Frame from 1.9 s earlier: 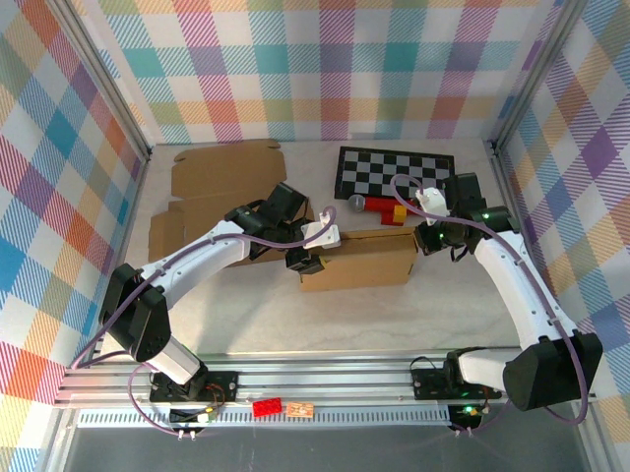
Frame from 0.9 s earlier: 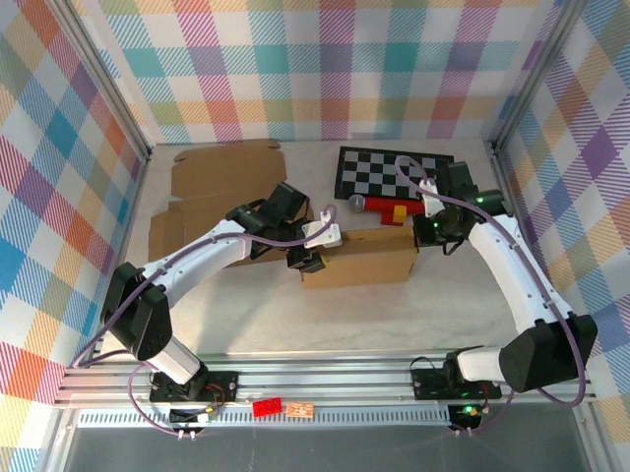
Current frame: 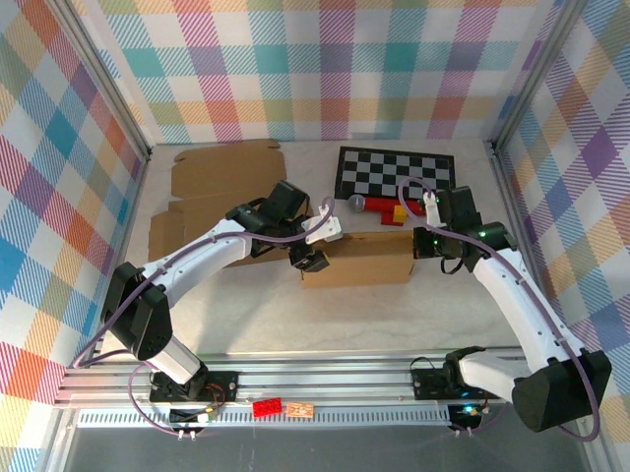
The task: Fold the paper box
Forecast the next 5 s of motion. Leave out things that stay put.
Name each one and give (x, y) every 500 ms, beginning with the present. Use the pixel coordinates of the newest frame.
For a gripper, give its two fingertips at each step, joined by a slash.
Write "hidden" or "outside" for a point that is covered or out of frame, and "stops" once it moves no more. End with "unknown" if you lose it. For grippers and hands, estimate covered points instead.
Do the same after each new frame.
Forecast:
robot's left gripper: (322, 240)/(328, 262) (320, 231)/(329, 254) (321, 238)/(329, 258) (321, 238)/(331, 259) (295, 217)/(310, 228) (287, 238)/(298, 245) (289, 241)/(295, 245) (293, 243)/(293, 243) (296, 244)/(296, 244) (298, 248)/(298, 248) (300, 254)/(300, 254)

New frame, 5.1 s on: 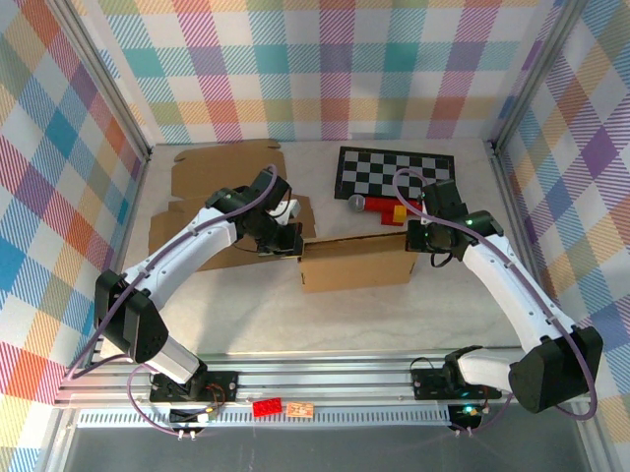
folded brown cardboard box: (358, 262) (359, 261) (360, 261) (360, 261) (359, 261) (358, 261) (359, 261) (362, 262) (371, 275) (379, 289) (379, 289)
robot's left gripper: (300, 255)/(300, 255) (300, 258)/(300, 258) (301, 259)/(301, 259) (301, 259)/(301, 259) (301, 260)/(303, 260) (288, 248)/(301, 242) (296, 256)/(305, 252) (304, 255)/(307, 254) (310, 273)/(313, 273) (309, 306)/(315, 306) (319, 290)/(332, 286)
robot's right gripper: (415, 239)/(415, 239) (411, 244)/(422, 245) (409, 243)/(426, 253) (410, 228)/(421, 253) (413, 242)/(418, 260) (412, 247)/(417, 263) (412, 248)/(418, 264) (417, 244)/(425, 263) (416, 241)/(422, 264) (414, 261)/(421, 282) (409, 276)/(419, 295)

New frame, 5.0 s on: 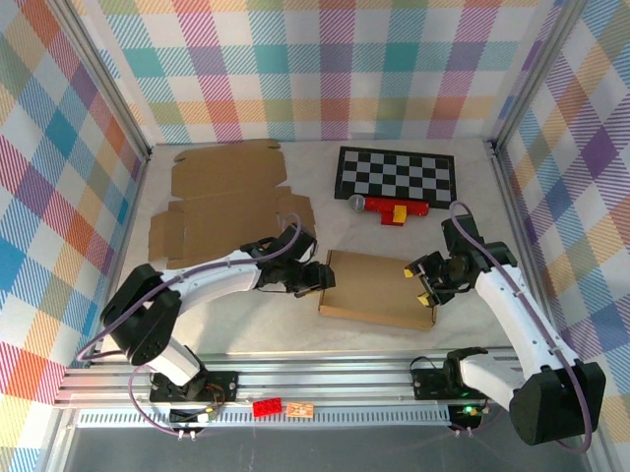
folded brown cardboard box: (379, 289) (413, 278) (434, 266) stops
brown cardboard box blank: (230, 209) (230, 209) (230, 209) (230, 209) (230, 209) (230, 209) (231, 209) (234, 202) (237, 194) (239, 187) (265, 185)
robot's left gripper: (318, 290)/(332, 286) (351, 285)/(358, 282) (381, 274)/(391, 269) (323, 244)/(335, 236) (214, 239)/(221, 229) (216, 243)/(223, 234) (218, 244)/(224, 236) (219, 245)/(225, 238) (216, 224)/(227, 215) (203, 221)/(219, 218) (237, 250)/(255, 260)
robot's right gripper: (409, 276)/(419, 295) (416, 247)/(430, 264) (420, 247)/(436, 264) (395, 236)/(412, 251) (310, 244)/(323, 258) (298, 225)/(305, 240) (300, 225)/(306, 240) (298, 225)/(298, 228) (299, 219)/(299, 219) (312, 172)/(312, 172) (336, 156)/(336, 157)

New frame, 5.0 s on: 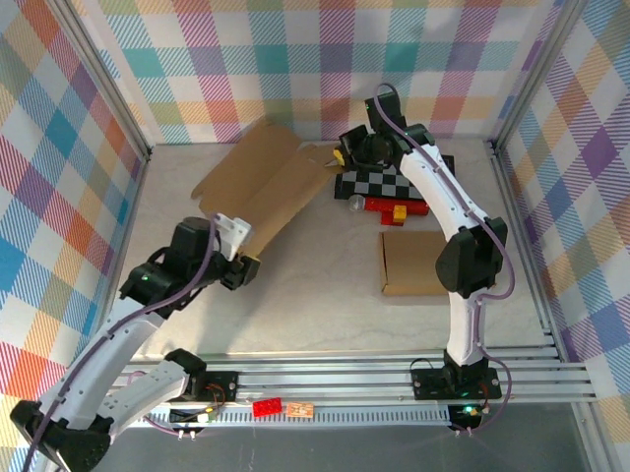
brown cardboard box blank: (265, 185) (261, 195) (262, 197) (264, 199) (265, 200) (265, 200) (264, 201) (264, 200) (275, 196) (286, 199) (287, 231)
robot's left gripper: (238, 250)/(255, 261) (244, 242)/(262, 257) (255, 244)/(256, 244) (264, 234)/(264, 234) (266, 229)/(267, 230) (269, 229)/(269, 229) (270, 228)/(270, 229) (265, 223)/(275, 232) (211, 172)/(237, 173) (203, 203)/(219, 192) (193, 213)/(211, 201)
robot's right gripper: (336, 156)/(336, 157) (337, 166)/(338, 167) (337, 157)/(344, 173) (346, 149)/(363, 170) (299, 182)/(314, 197) (300, 185)/(307, 192) (302, 193)/(306, 197) (304, 194)/(304, 195) (296, 177)/(296, 178) (305, 153)/(306, 154) (267, 169)/(267, 170)

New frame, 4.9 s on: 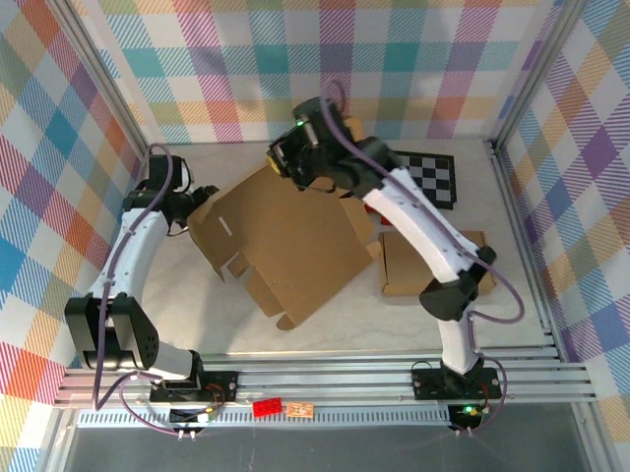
brown cardboard box blank: (286, 230) (289, 235) (283, 241) (283, 240) (281, 239) (288, 243) (284, 230) (287, 224) stops
robot's left gripper: (204, 215)/(221, 204) (188, 198)/(205, 184) (210, 209)/(218, 199) (211, 216)/(219, 204) (221, 213)/(228, 201) (203, 214)/(214, 200) (177, 244)/(184, 233) (199, 233)/(199, 229) (225, 216)/(224, 215) (231, 203)/(230, 201) (233, 204)/(232, 200)
robot's right gripper: (272, 156)/(272, 157) (270, 181)/(270, 181) (271, 185)/(271, 186) (276, 188)/(276, 189) (276, 187)/(276, 187) (279, 190)/(280, 191) (287, 170)/(287, 171) (307, 159)/(306, 159) (308, 157)/(308, 158) (309, 156)/(309, 156) (311, 149)/(311, 150)

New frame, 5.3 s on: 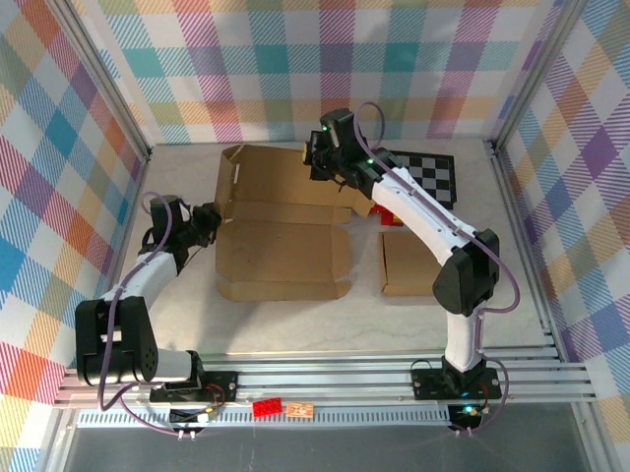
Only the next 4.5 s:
brown cardboard box blank: (286, 222) (288, 223) (290, 231) (293, 239) stops
robot's left gripper: (225, 218)/(227, 210) (221, 240)/(227, 230) (201, 279)/(209, 269) (188, 256)/(194, 250) (202, 261)/(212, 256) (213, 257)/(225, 254) (222, 258)/(236, 255) (224, 261)/(239, 256) (225, 250)/(240, 247) (230, 253)/(244, 250)
robot's right gripper: (305, 151)/(305, 152) (300, 157)/(300, 158) (283, 172)/(283, 173) (274, 183)/(274, 184) (272, 185)/(272, 186) (271, 188)/(271, 189) (272, 191)/(273, 191) (272, 195)/(272, 195) stops

